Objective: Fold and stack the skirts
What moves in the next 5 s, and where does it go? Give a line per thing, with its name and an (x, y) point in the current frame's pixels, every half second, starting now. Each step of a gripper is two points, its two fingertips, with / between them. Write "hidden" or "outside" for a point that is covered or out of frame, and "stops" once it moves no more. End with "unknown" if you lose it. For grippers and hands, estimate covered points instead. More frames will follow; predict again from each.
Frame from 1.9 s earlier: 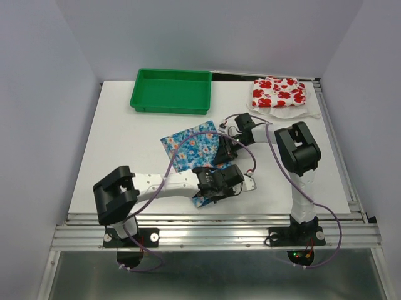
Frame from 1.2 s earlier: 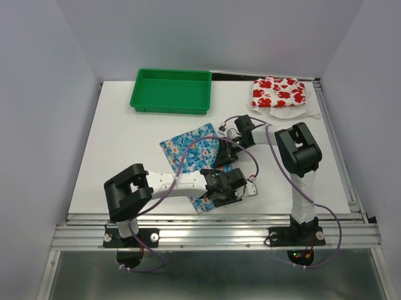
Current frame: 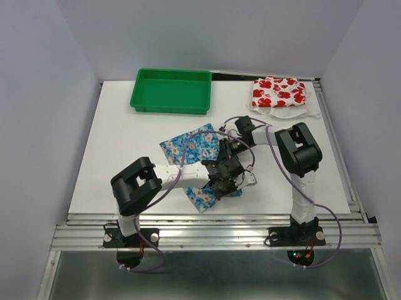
blue floral skirt: (199, 166) (201, 173) (202, 175) (203, 177) (204, 178) (205, 179) (206, 179) (205, 176) stops
robot's left gripper: (223, 195)/(223, 195) (223, 182)/(223, 182) (216, 174)/(216, 174) (231, 198)/(233, 207) (228, 201)/(231, 217) (228, 201)/(230, 215) (230, 212)/(230, 213) (227, 202)/(227, 202) (218, 174)/(218, 174) (210, 179)/(210, 179) (210, 183)/(210, 183)
robot's right gripper: (215, 169)/(216, 169) (219, 178)/(220, 178) (221, 180)/(222, 180) (221, 180)/(222, 180) (221, 181)/(223, 181) (221, 181)/(223, 181) (223, 185)/(224, 185) (224, 186)/(224, 186) (224, 186)/(225, 186) (224, 183)/(225, 183) (223, 144)/(225, 144)

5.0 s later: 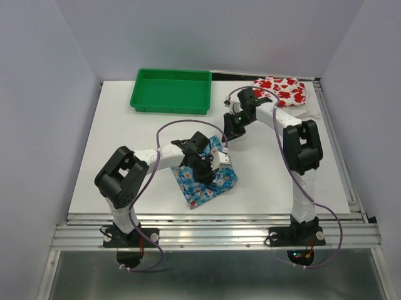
blue floral skirt: (204, 173) (204, 177) (201, 178) (197, 176) (197, 174) stops
robot's left gripper: (210, 184)/(210, 184) (213, 184)/(213, 184) (210, 164)/(210, 164) (204, 160)/(204, 160) (203, 153)/(204, 157) (197, 135)/(201, 144) (188, 154)/(193, 158) (188, 159)/(192, 161) (189, 169)/(191, 170) (186, 151)/(193, 158) (189, 141)/(195, 153)
robot's right gripper: (222, 142)/(224, 142) (203, 147)/(205, 147) (203, 157)/(205, 157) (204, 158)/(205, 158) (203, 158)/(205, 158) (203, 158)/(205, 157) (198, 140)/(207, 137) (212, 149)/(217, 149) (216, 171)/(221, 171) (217, 161)/(226, 160) (217, 163)/(228, 163)

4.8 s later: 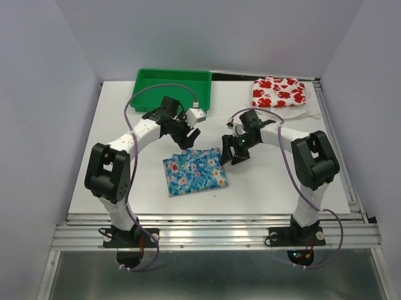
blue floral skirt: (195, 172) (194, 172) (194, 172) (200, 168) (207, 163) stops
robot's left gripper: (185, 135)/(193, 146) (196, 144)/(200, 154) (194, 149)/(200, 161) (193, 131)/(200, 147) (191, 130)/(199, 145) (201, 128)/(203, 146) (214, 128)/(211, 148) (221, 134)/(214, 151) (216, 149)/(216, 149) (214, 150)/(214, 150) (211, 144)/(211, 144)
robot's right gripper: (220, 164)/(231, 164) (214, 163)/(222, 165) (217, 165)/(217, 165) (220, 159)/(220, 158) (227, 153)/(228, 153) (229, 152)/(229, 152) (227, 154)/(227, 153) (226, 154)/(227, 153) (227, 155)/(228, 152) (227, 156)/(238, 145) (219, 159)/(229, 155)

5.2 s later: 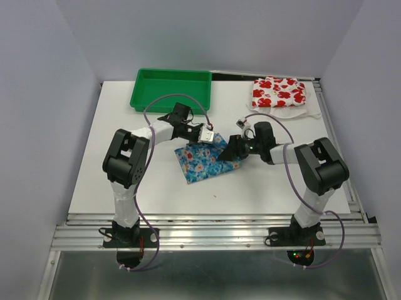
blue floral skirt: (207, 160) (211, 156) (234, 137) (241, 113) (249, 91) (258, 85) (267, 87) (273, 89) stops
robot's left gripper: (211, 142)/(211, 143) (211, 134)/(210, 143) (197, 108)/(204, 127) (190, 125)/(200, 141) (190, 133)/(199, 148) (190, 132)/(200, 147) (191, 133)/(201, 148) (191, 134)/(201, 149) stops
robot's right gripper: (218, 157)/(226, 154) (225, 152)/(225, 152) (245, 133)/(246, 132) (254, 103)/(254, 103) (256, 84)/(256, 84) (272, 72)/(273, 72) (280, 84)/(280, 84) (285, 86)/(286, 85) (284, 85)/(296, 83) (290, 84)/(307, 81) (292, 74)/(304, 74)

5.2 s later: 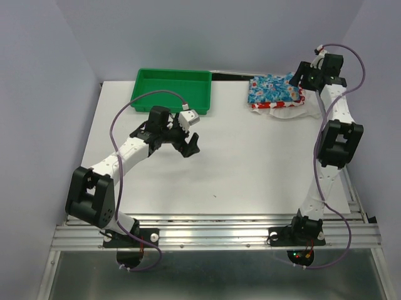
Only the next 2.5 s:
blue floral skirt: (274, 89) (274, 89) (278, 90) (283, 90) stops
robot's left gripper: (189, 136)/(200, 150) (189, 136)/(200, 150) (189, 136)/(200, 150) (189, 136)/(200, 150) (188, 135)/(199, 149) (171, 109)/(187, 121)
robot's right gripper: (290, 81)/(301, 84) (289, 88)/(300, 91) (296, 94)/(296, 94) (308, 95)/(308, 95) (304, 95)/(314, 97) (307, 89)/(326, 91)

